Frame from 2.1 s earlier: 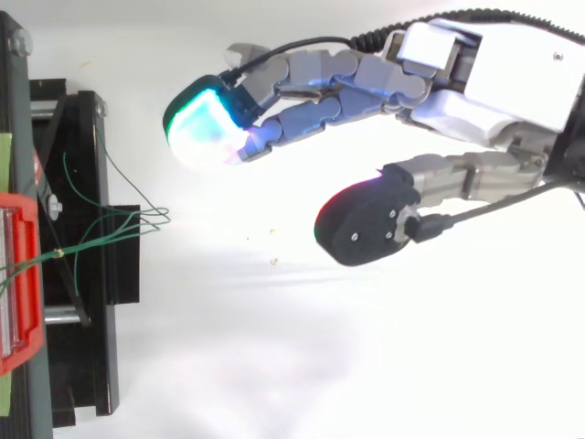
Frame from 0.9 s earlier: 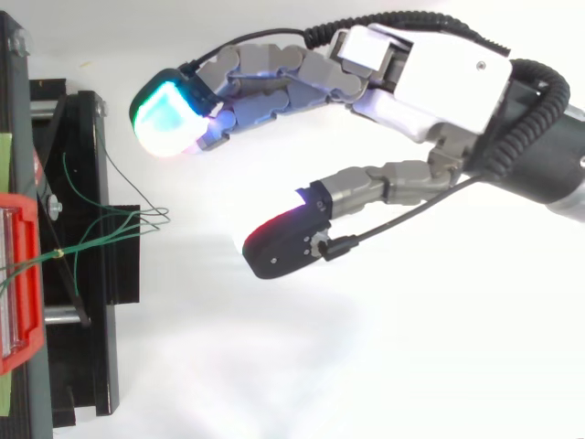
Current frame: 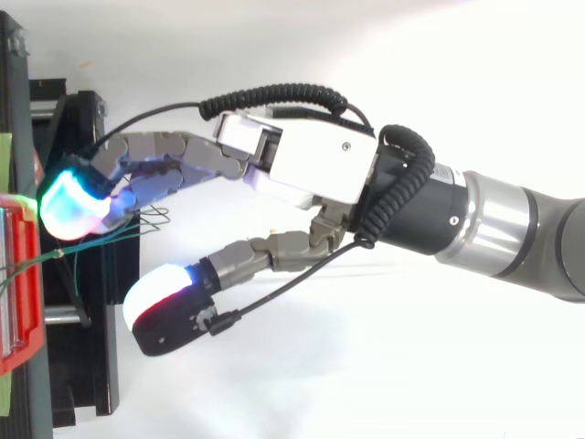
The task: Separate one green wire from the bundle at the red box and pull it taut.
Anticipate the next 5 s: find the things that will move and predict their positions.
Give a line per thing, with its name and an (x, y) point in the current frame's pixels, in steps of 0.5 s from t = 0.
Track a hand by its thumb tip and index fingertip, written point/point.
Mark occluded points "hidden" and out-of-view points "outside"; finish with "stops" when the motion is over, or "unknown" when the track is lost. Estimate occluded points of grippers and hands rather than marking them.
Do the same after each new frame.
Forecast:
green wire with yellow tag: (101, 237) (110, 243) (116, 248) (121, 262) (125, 266) (127, 266) (131, 287) (133, 293) (135, 286) (138, 279) (139, 273)
thin green wire: (104, 238) (112, 244) (118, 249) (122, 264) (125, 268) (127, 269) (131, 290) (133, 297) (134, 291) (137, 283) (137, 277)
thin green wire: (99, 242) (106, 249) (112, 253) (118, 267) (121, 271) (124, 272) (127, 293) (128, 301) (130, 296) (133, 290) (133, 290)
robot hand with glowing fingertips: (131, 327)/(56, 232) (137, 333)/(80, 256) (134, 334)/(90, 263) (119, 329)/(90, 279) (114, 327)/(91, 285) (113, 327)/(94, 288) (116, 340)/(104, 313) (119, 338)/(112, 318) (124, 323)/(121, 310) (133, 315)/(131, 302) (147, 319)/(137, 295)

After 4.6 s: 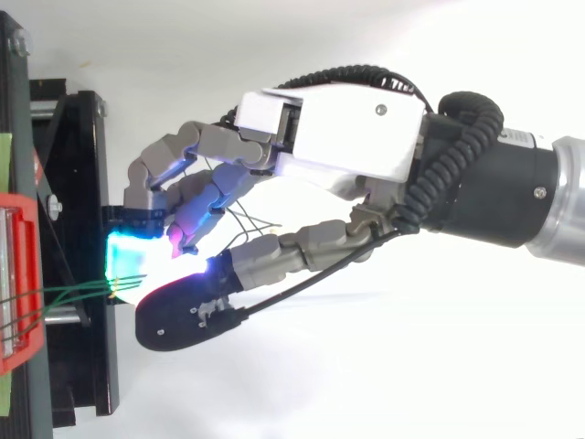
green wire with yellow tag: (139, 277) (139, 271) (139, 266) (139, 262) (140, 262) (141, 262) (141, 267) stops
thin green wire: (137, 282) (137, 276) (137, 271) (137, 268) (138, 268) (139, 267) (139, 272) stops
robot hand with glowing fingertips: (135, 313)/(133, 300) (149, 320)/(138, 294) (163, 327)/(142, 288) (152, 305)/(145, 283) (146, 293)/(150, 281) (160, 308)/(153, 280) (170, 320)/(155, 285) (161, 307)/(158, 288) (159, 303)/(160, 287) (168, 311)/(161, 285) (176, 320)/(162, 284)

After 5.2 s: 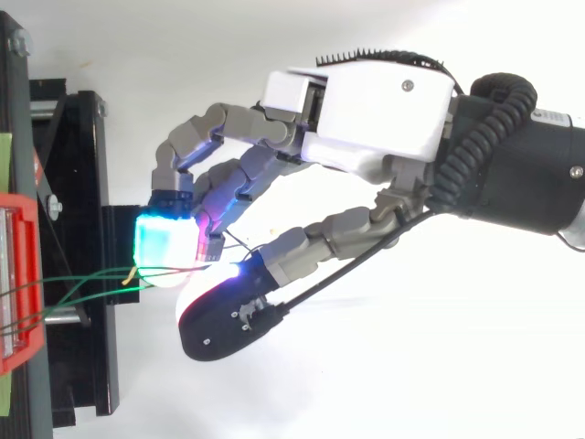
green wire with yellow tag: (141, 268) (141, 267) (141, 267) (141, 274) (141, 266) (141, 258) stops
thin green wire: (139, 276) (139, 276) (139, 276) (137, 278) (137, 269) stops
thin green wire: (135, 289) (135, 287) (135, 286) (134, 289) (132, 282) (130, 265) (130, 260) stops
robot hand with glowing fingertips: (179, 322)/(164, 284) (173, 305)/(169, 280) (183, 312)/(171, 279) (178, 303)/(175, 284) (169, 296)/(174, 287) (166, 294)/(174, 287) (171, 303)/(174, 288) (167, 295)/(174, 287) (164, 291)/(173, 285) (164, 293)/(172, 285) (159, 282)/(172, 284)

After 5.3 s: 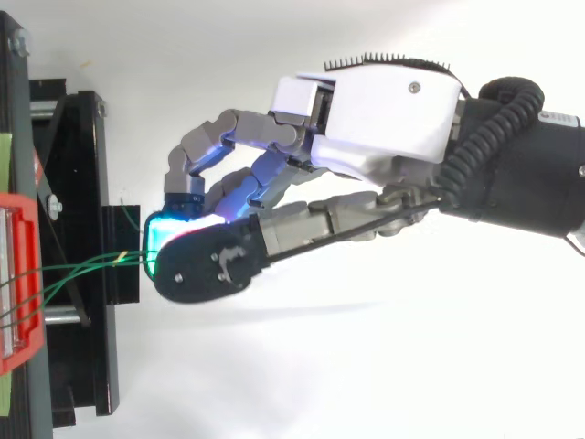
thin green wire: (133, 262) (134, 267) (135, 272) stops
robot hand with glowing fingertips: (154, 270)/(172, 282) (163, 286)/(174, 282) (171, 302)/(176, 282) (164, 289)/(176, 282) (161, 282)/(177, 281) (176, 305)/(178, 284) (179, 315)/(176, 286) (182, 324)/(174, 288) (168, 304)/(176, 289) (169, 309)/(177, 289) (180, 324)/(178, 289)

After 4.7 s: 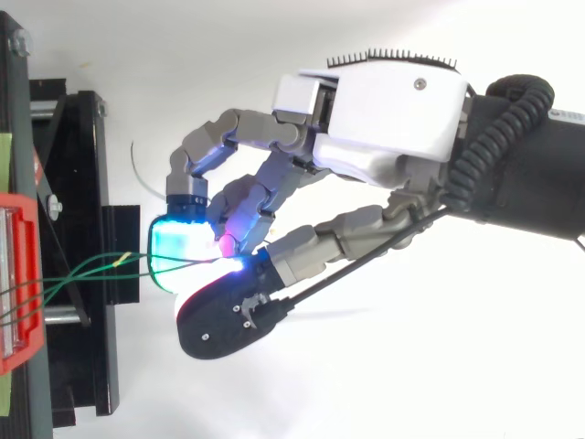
green wire with yellow tag: (141, 255) (141, 261) (141, 267) (141, 273) (141, 270) (141, 267) (141, 261) (141, 254) (141, 247) (139, 236) (138, 228)
thin green wire: (135, 275) (135, 276) (135, 276) (135, 277) (135, 278) (135, 279) (135, 278) (134, 275) (134, 271) (130, 259) (129, 252)
thin green wire: (130, 261) (130, 269) (130, 277) (130, 284) (130, 287) (130, 289) (130, 287) (130, 283) (130, 278) (127, 270) (125, 268)
robot hand with glowing fingertips: (178, 322)/(177, 289) (182, 325)/(178, 290) (185, 328)/(178, 290) (188, 331)/(178, 291) (186, 325)/(179, 287) (183, 319)/(179, 283) (179, 310)/(179, 281) (174, 300)/(178, 279) (168, 289)/(177, 277) (156, 268)/(172, 268) (155, 264)/(171, 262)

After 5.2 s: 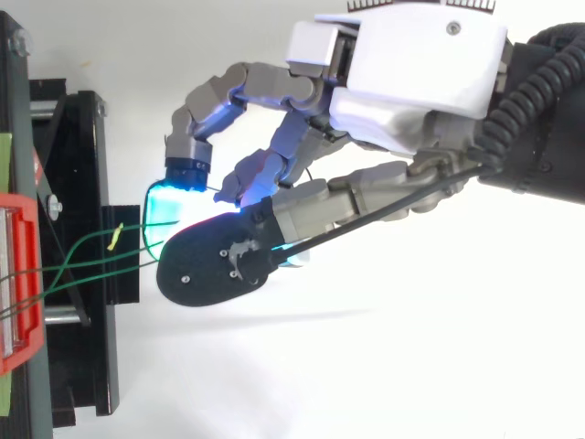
green wire with yellow tag: (139, 226) (139, 224) (139, 223) (139, 223) (139, 222) (139, 222) (139, 222) (146, 218) (154, 223) (167, 239) (181, 216)
thin green wire: (130, 252) (130, 252) (129, 259) (129, 267) (128, 274) (127, 272) (126, 269) (127, 264) (131, 259) (137, 260) (133, 252)
thin green wire: (126, 270) (126, 270) (126, 273) (125, 277) (124, 280) (124, 278) (123, 276) (122, 278) (124, 279) (128, 278) (128, 257)
robot hand with glowing fingertips: (158, 268)/(172, 262) (151, 251)/(174, 256) (150, 249)/(174, 255) (150, 248)/(174, 254) (149, 247)/(174, 253) (151, 248)/(174, 253) (154, 248)/(174, 253) (175, 238)/(194, 242) (199, 238)/(211, 246) (233, 252)/(231, 264) (287, 203)/(271, 218)

